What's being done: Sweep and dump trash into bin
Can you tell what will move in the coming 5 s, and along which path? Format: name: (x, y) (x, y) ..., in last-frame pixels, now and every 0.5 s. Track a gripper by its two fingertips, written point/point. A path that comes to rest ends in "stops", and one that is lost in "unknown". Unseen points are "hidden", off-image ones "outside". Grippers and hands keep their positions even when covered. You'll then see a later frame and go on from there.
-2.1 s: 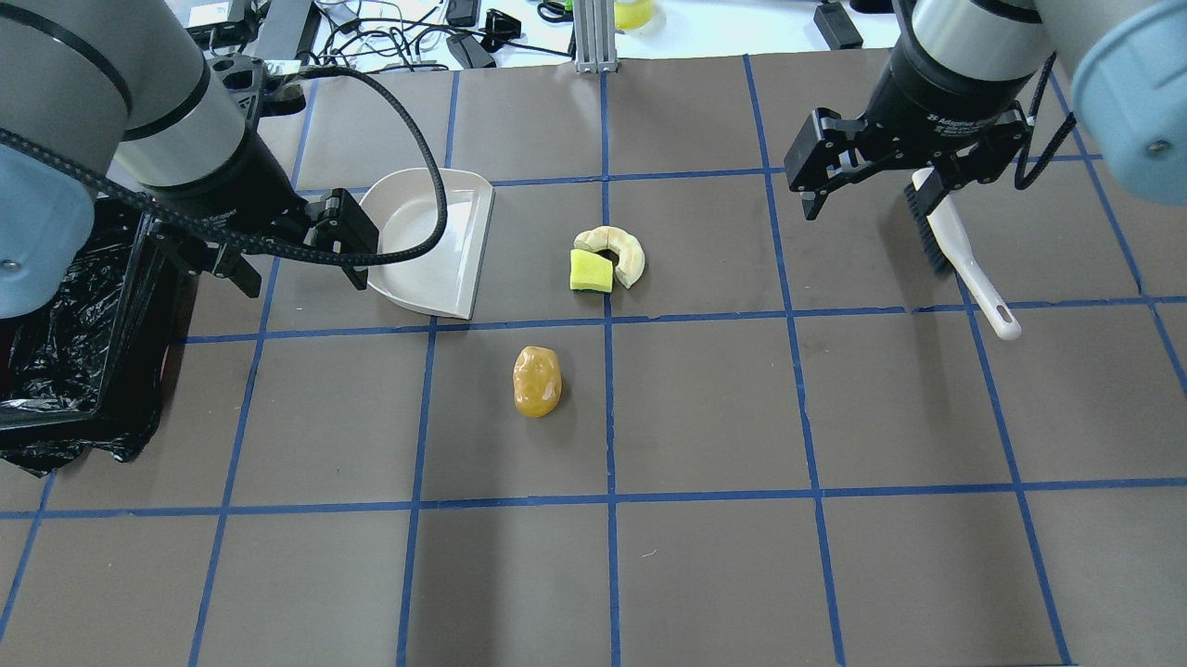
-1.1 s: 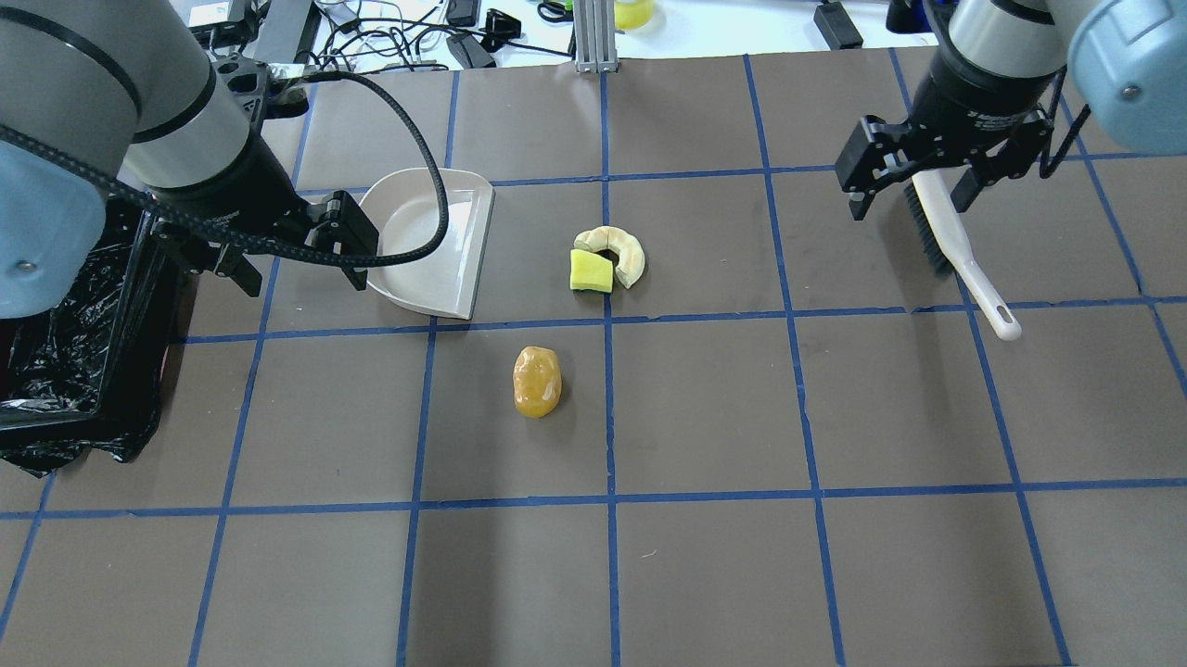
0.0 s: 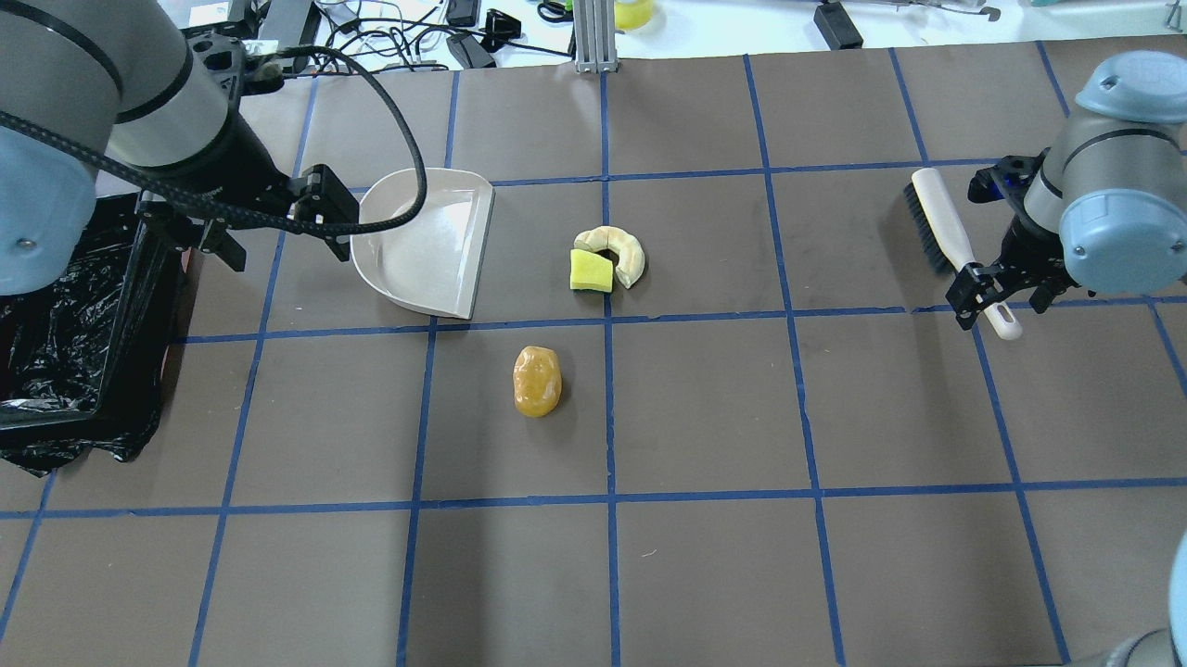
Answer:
white hand brush with black bristles: (959, 246) (959, 246) (959, 246) (959, 246) (960, 232) (858, 228) (761, 263) (646, 301) (572, 276) (509, 256) (488, 257)
yellow sponge piece: (592, 272) (592, 272) (592, 272) (592, 272) (592, 272) (592, 272) (592, 272) (592, 272) hidden hidden (462, 256)
pale curved bread piece: (614, 252) (614, 252) (614, 252) (614, 252) (614, 252) (614, 252) (614, 252) (606, 249) (544, 228) (489, 210) (469, 206)
robot's left gripper: (241, 261)/(336, 249) (189, 260)/(274, 221) (221, 277)/(280, 217) (250, 265)/(286, 202) (276, 254)/(301, 195) (290, 238)/(310, 183) (309, 244)/(327, 192) (315, 245)/(332, 197) (323, 226)/(329, 208) (309, 223)/(316, 204) (312, 229)/(320, 211)
robot's right gripper: (964, 325)/(1032, 311) (966, 330)/(1025, 319) (969, 322)/(1021, 314) (980, 318)/(999, 316) (980, 300)/(1001, 298) (868, 302)/(890, 301) (721, 351)/(743, 352) (629, 374)/(650, 376) (556, 344)/(576, 345) (501, 330)/(520, 332) (478, 331)/(497, 334)

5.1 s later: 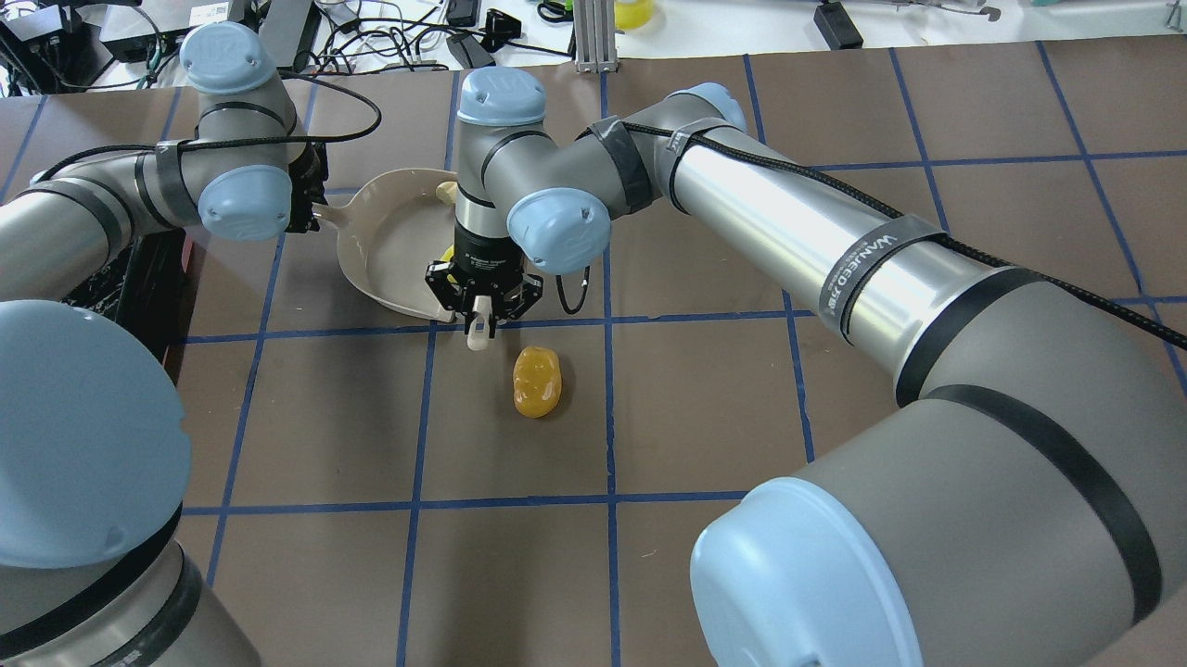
beige dustpan: (393, 239) (396, 237) (398, 239) (395, 246) (391, 261) (396, 313) (401, 335) (405, 333) (409, 323) stops
white hand brush with black bristles: (484, 258) (460, 239) (484, 223) (554, 262) (626, 329) (628, 467) (615, 477) (589, 460) (553, 439) (542, 435) (542, 435)
yellow sponge piece: (462, 256) (436, 257) (434, 256) (431, 260) (429, 271) (438, 322) (444, 343) (447, 340) (450, 330) stops
pale curved bread piece: (466, 206) (401, 228) (402, 229) (398, 237) (395, 252) (400, 302) (405, 322) (408, 322) (411, 315) stops
robot's left gripper: (313, 229)/(320, 211) (317, 230)/(324, 211) (320, 228)/(327, 209) (315, 231)/(322, 212) (300, 263)/(307, 244) (310, 299)/(317, 279) (314, 333)/(320, 312) (317, 330)/(320, 308) stops
robot's right gripper: (470, 331)/(490, 333) (433, 310)/(453, 314) (472, 292)/(493, 295) (571, 321)/(594, 323) (644, 465)/(668, 468) (619, 538)/(643, 544) (587, 554)/(610, 561) (554, 527)/(576, 534) (513, 510)/(534, 516) stops

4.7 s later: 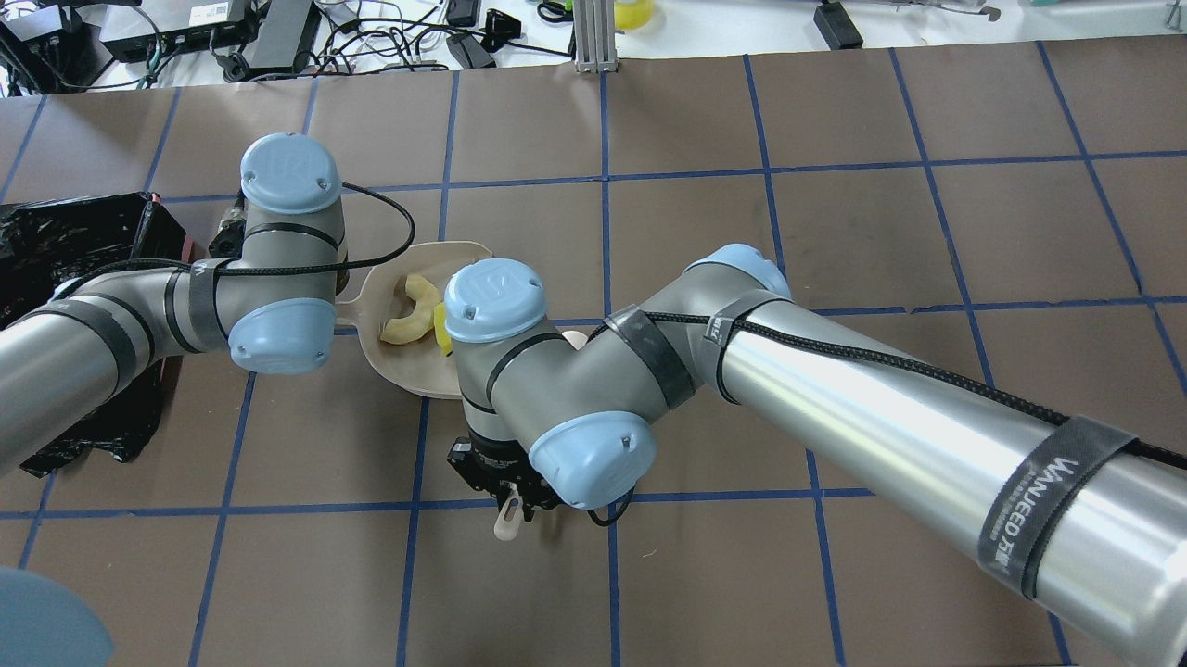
beige dustpan: (412, 319) (412, 319) (423, 330) (428, 335) (427, 327) (428, 320) (433, 313) (436, 309) (436, 309) (433, 311) (420, 324)
white hand brush with black bristles: (542, 435) (542, 435) (532, 424) (508, 400) (484, 377) (486, 367) (498, 361) (511, 354) (548, 336) (586, 319) (599, 347)
yellow sponge piece: (452, 328) (452, 328) hidden hidden hidden hidden hidden hidden hidden (475, 303) (464, 316)
robot's left gripper: (324, 330)/(326, 309) (324, 330)/(326, 309) (337, 340)/(338, 319) (341, 352)/(343, 330) (341, 341)/(342, 319) (341, 330)/(343, 309) (343, 328)/(345, 307) (353, 324)/(354, 303) (352, 323)/(354, 302) (349, 322)/(351, 301) (330, 328)/(335, 307)
robot's right gripper: (508, 510)/(529, 516) (508, 511)/(529, 517) (503, 505)/(523, 511) (476, 477)/(496, 484) (447, 448)/(467, 454) (476, 443)/(497, 444) (510, 441)/(530, 439) (534, 434)/(555, 430) (585, 408)/(607, 405) (609, 401)/(630, 397) (635, 435)/(657, 432)

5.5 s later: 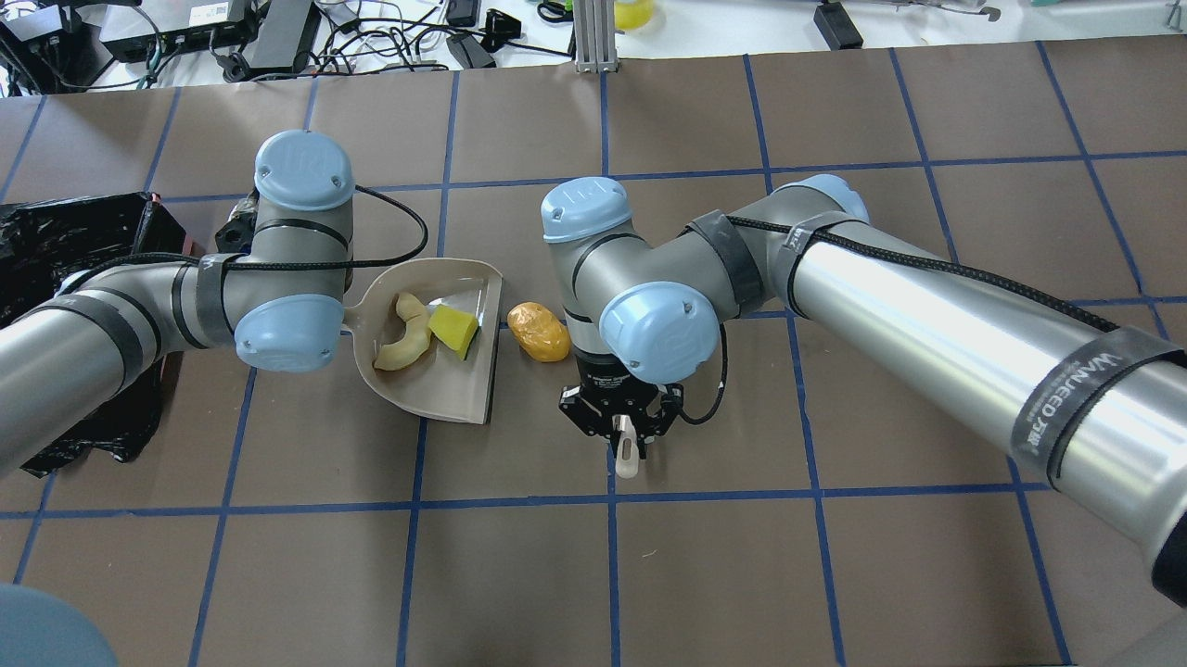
beige dustpan: (406, 337) (407, 332) (408, 330) (409, 328) (411, 328) (423, 315) (402, 266) (336, 212) (184, 233) (46, 271) (3, 293)
white hand brush with black bristles: (612, 378) (541, 376) (484, 365) (461, 349) (528, 324) (645, 278) (803, 227) (934, 200) (961, 217) (960, 236) (956, 242)
yellow sponge piece: (452, 330) (447, 316) (434, 303) (397, 311) (402, 310) (416, 297) (394, 252) (322, 199) (170, 212) (63, 233) hidden
pale curved bread piece: (406, 333) (409, 331) (410, 331) (409, 340) (411, 341) (423, 331) (404, 288) (338, 238) (179, 256) (67, 280) hidden
orange-brown potato: (538, 332) hidden hidden hidden (456, 322) (467, 310) (446, 259) (378, 201) (221, 225) (66, 267) (3, 288)
robot's left gripper: (320, 334)/(325, 313) (322, 336)/(326, 315) (323, 336)/(327, 315) (324, 336)/(328, 315) (325, 336)/(329, 315) (342, 322)/(346, 301) (333, 290)/(335, 269) (238, 240)/(243, 217) (76, 245)/(87, 222) outside outside
robot's right gripper: (608, 456)/(629, 457) (537, 453)/(558, 455) (462, 433)/(483, 435) (452, 428)/(473, 430) (534, 413)/(556, 412) (675, 351)/(698, 350) (836, 299)/(859, 297) (967, 279)/(989, 277) (988, 300)/(1008, 298) (982, 312)/(1002, 311) (968, 314)/(1007, 312)

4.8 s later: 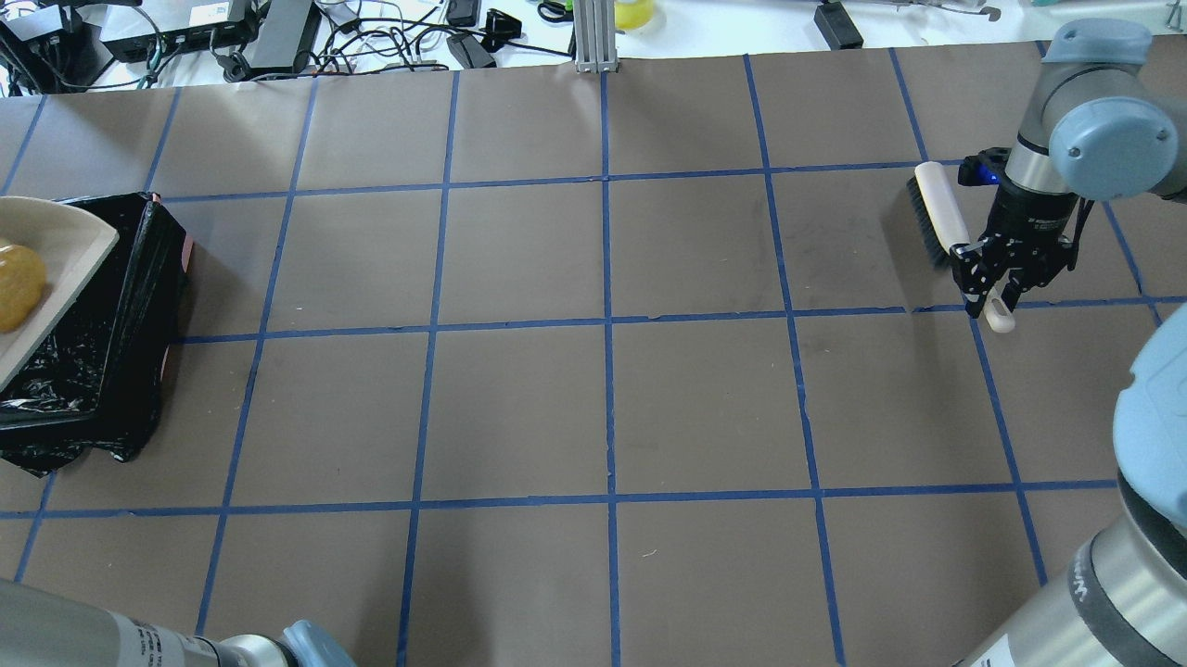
beige dustpan: (9, 287) (0, 294) (0, 280) (0, 262) (0, 247) (0, 242) (0, 237) (67, 212) (152, 194) (267, 201) (333, 212)
yellow sponge piece: hidden hidden hidden hidden (98, 293) (128, 276) (128, 271) hidden hidden (128, 271) (128, 271)
orange-brown potato: (9, 285) (0, 288) hidden hidden (89, 345) (85, 372) stops
robot's left gripper: outside outside outside outside outside outside outside outside (38, 155)/(54, 132) (166, 193)/(175, 171) (251, 214)/(258, 194)
robot's right gripper: (974, 315)/(1002, 313) (962, 310)/(1018, 305) (975, 270)/(1050, 264) (980, 228)/(1065, 219) (941, 223)/(1038, 213) (896, 229)/(1005, 218) (893, 255)/(1010, 247) (890, 259)/(1008, 252) (906, 154)/(1019, 150) (873, 88)/(977, 87) (832, 137)/(935, 135)

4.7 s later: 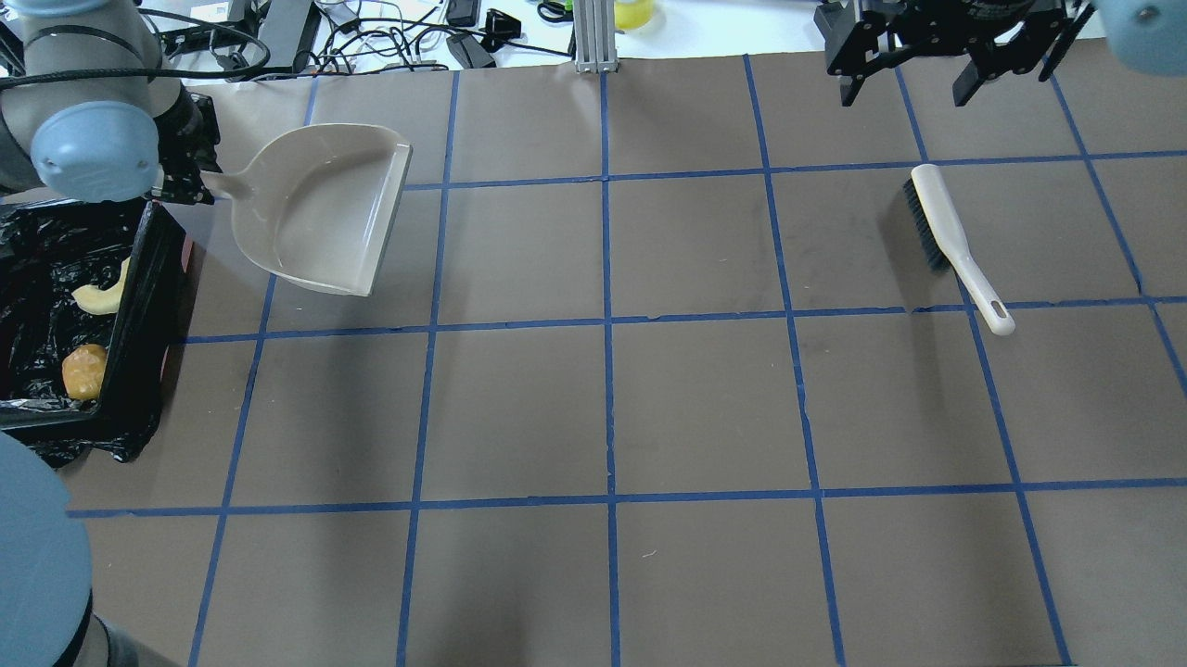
beige dustpan: (300, 206) (350, 215) (374, 218) (393, 216) (400, 218) (395, 225) stops
robot's left gripper: (203, 202)/(211, 180) (272, 219)/(278, 199) (310, 227)/(314, 208) (319, 225)/(322, 206) (322, 228)/(325, 210) (313, 232)/(317, 214) (312, 237)/(318, 213) (311, 231)/(321, 195) (284, 196)/(315, 147) (282, 185)/(341, 139) (263, 189)/(343, 163)
robot's right gripper: (850, 98)/(954, 98) (830, 151)/(932, 149) (817, 164)/(918, 163) (813, 179)/(913, 179) (815, 195)/(916, 195) stops

